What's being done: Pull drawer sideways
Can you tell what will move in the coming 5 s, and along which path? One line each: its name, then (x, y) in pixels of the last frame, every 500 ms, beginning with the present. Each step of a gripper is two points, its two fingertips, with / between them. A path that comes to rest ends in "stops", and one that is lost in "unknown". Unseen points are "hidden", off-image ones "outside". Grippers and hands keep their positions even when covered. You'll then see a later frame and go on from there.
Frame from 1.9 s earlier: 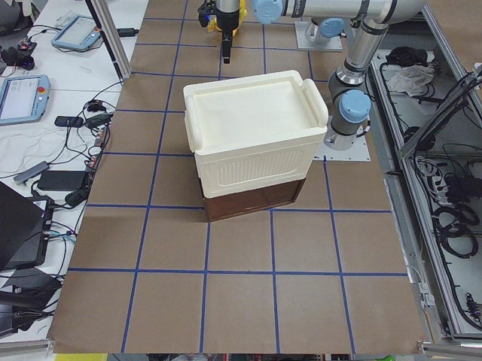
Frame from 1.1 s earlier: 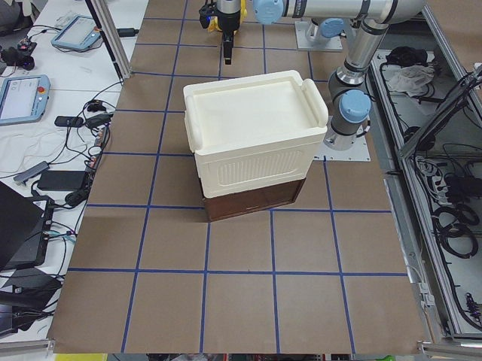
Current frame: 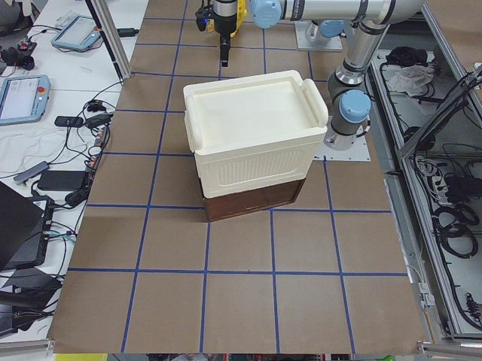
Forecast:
black two-finger gripper: (224, 66)/(224, 60) (224, 74)/(224, 68) (224, 83)/(223, 77) (220, 93)/(220, 87) (217, 104)/(217, 98) (217, 111)/(216, 105) (217, 115)/(216, 109) (218, 117)/(217, 111) stops

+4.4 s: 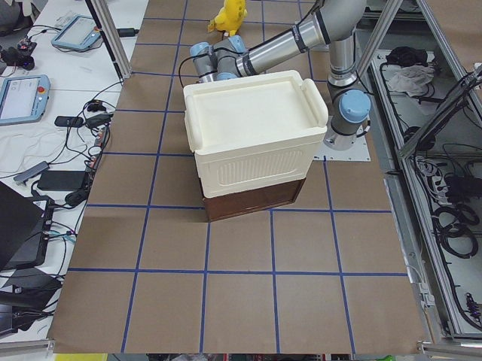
black two-finger gripper: (219, 118)/(218, 112) (219, 117)/(218, 113) (219, 117)/(218, 113) (219, 116)/(218, 113) (219, 116)/(218, 113) (218, 115)/(218, 112) (218, 114)/(217, 111) (218, 112)/(217, 109) (218, 110)/(217, 107) (217, 108)/(216, 105) (216, 106)/(216, 103)

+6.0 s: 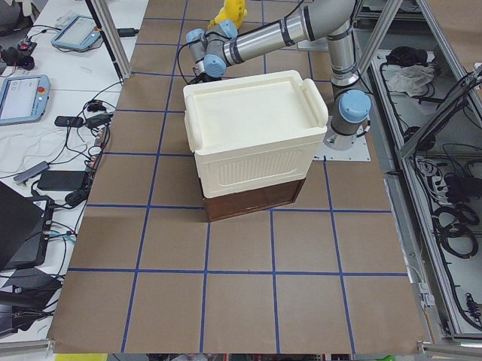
black two-finger gripper: (216, 102)/(215, 99) (216, 100)/(215, 97) (215, 98)/(214, 95) (215, 97)/(214, 94) (215, 96)/(214, 93) (214, 95)/(214, 92) (214, 94)/(213, 91) (214, 93)/(213, 90) (214, 93)/(213, 88) (215, 89)/(213, 83) (215, 78)/(214, 72)

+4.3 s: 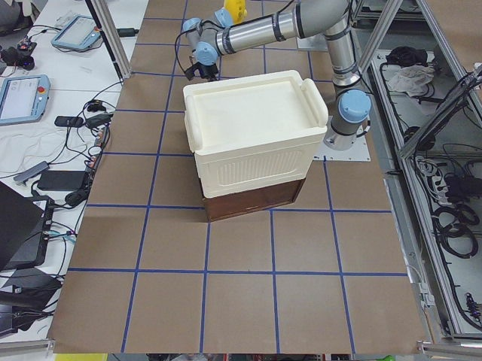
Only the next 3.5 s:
black two-finger gripper: (215, 93)/(213, 87) (215, 83)/(214, 77) (216, 72)/(214, 66) (216, 62)/(214, 56) (214, 56)/(213, 50) (215, 57)/(215, 51) stops

